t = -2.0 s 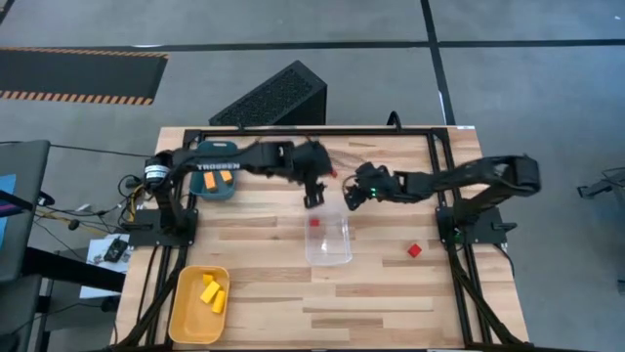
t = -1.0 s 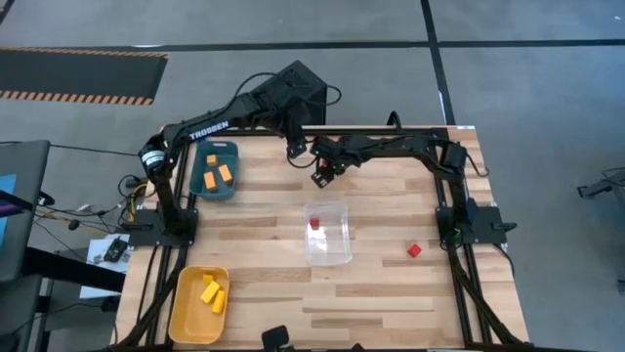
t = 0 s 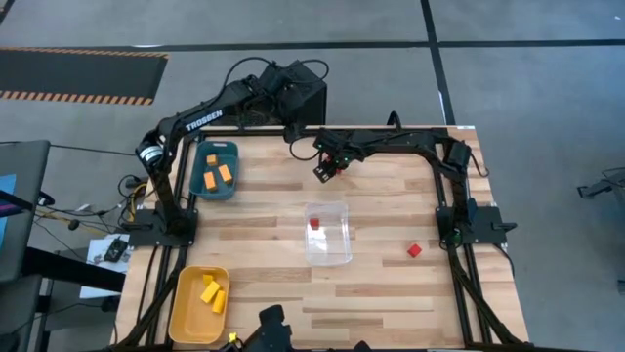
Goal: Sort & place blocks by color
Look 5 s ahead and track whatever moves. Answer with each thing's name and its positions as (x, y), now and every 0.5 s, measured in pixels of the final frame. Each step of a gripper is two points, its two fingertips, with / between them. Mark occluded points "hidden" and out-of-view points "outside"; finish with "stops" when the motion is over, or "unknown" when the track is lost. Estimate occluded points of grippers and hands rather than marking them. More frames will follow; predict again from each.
long red block: (333, 166) (334, 169) (358, 167) (370, 176) (372, 195) (372, 206) (366, 208) (353, 215) (335, 227) (320, 235) (321, 231)
robot's left gripper: (301, 117)/(305, 126) (302, 120)/(305, 129) (309, 124)/(313, 132) (344, 146)/(344, 156) (363, 179)/(361, 192) (370, 197)/(368, 210) (369, 202)/(369, 203) (338, 213)/(338, 215) (325, 228)/(326, 230) (323, 232)/(324, 234) (326, 221)/(329, 226)
robot's right gripper: (326, 170)/(336, 162) (335, 178)/(340, 173) (355, 177)/(358, 176) (367, 181)/(368, 179) (373, 203)/(374, 200) (373, 216)/(373, 213) (371, 216)/(371, 212) (376, 207)/(381, 196) (379, 207)/(383, 197) (404, 230)/(409, 224) (414, 247)/(423, 235)

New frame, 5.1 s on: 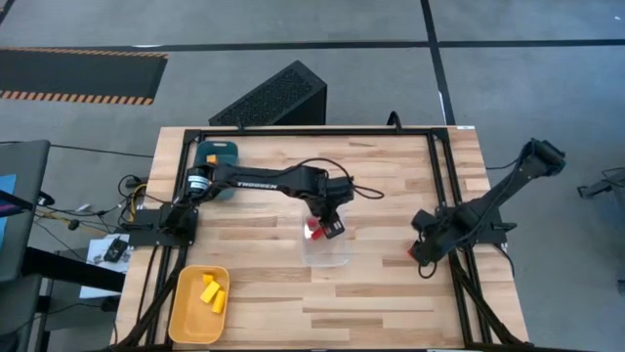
red cube: (414, 250) (409, 249) (404, 247) (398, 245) (394, 237) (389, 229) (385, 222) (385, 220) (387, 212) (381, 195) (364, 183)
robot's left gripper: (328, 217)/(331, 222) (341, 205)/(344, 212) (343, 210)/(346, 217) (342, 193)/(345, 201) (356, 189)/(358, 198) (354, 188)/(356, 196) (376, 182)/(379, 190) (386, 162)/(390, 171) (367, 149)/(370, 156) (349, 169)/(350, 178) (351, 163)/(351, 184)
robot's right gripper: (413, 249)/(423, 235) (410, 255)/(421, 241) (410, 257)/(418, 248) (396, 250)/(401, 245) (387, 235)/(390, 230) (385, 230)/(386, 225) (383, 226)/(382, 224) (384, 224)/(382, 222) (387, 217)/(384, 216) (383, 194)/(380, 194) (366, 174)/(363, 176)

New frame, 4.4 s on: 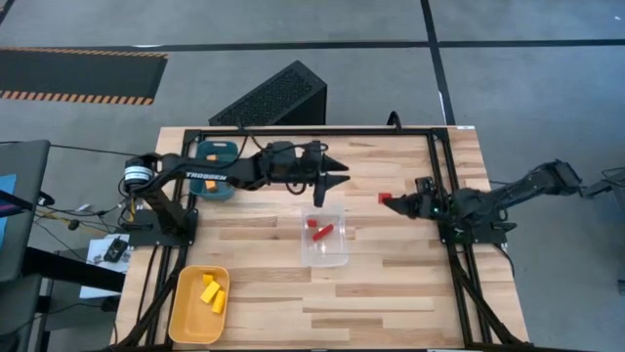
red cube: (385, 198) (367, 186) (350, 174) (340, 160) (329, 157) (324, 212) (321, 232) (317, 251) (315, 259) stops
robot's left gripper: (349, 168)/(350, 175) (351, 164)/(352, 184) (351, 161)/(349, 182) (348, 158)/(348, 166) (328, 145)/(331, 153) (327, 211)/(329, 219) (323, 231)/(326, 240) (328, 215)/(333, 225) (312, 171)/(312, 171) (280, 159)/(280, 159) (266, 176)/(266, 176)
robot's right gripper: (384, 200)/(381, 200) (371, 177)/(369, 179) (344, 174)/(342, 176) (339, 164)/(337, 167) (348, 153)/(348, 153) (357, 156)/(358, 154) (353, 170)/(353, 166) (352, 181)/(351, 175) (362, 192)/(360, 186) (362, 182)/(362, 182) (392, 184)/(392, 184)

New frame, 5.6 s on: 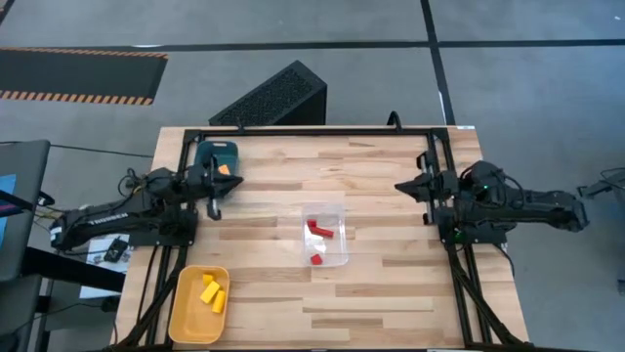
robot's left gripper: (244, 178)/(244, 178) (236, 185)/(236, 185) (238, 183)/(238, 183) (241, 187)/(241, 187) (244, 200)/(244, 200) (247, 201)/(247, 201) (246, 202)/(246, 202) (245, 187)/(245, 187) stops
robot's right gripper: (396, 186)/(396, 186) (404, 195)/(404, 194) (408, 194)/(408, 194) (398, 203)/(398, 203) (393, 204)/(393, 204) stops

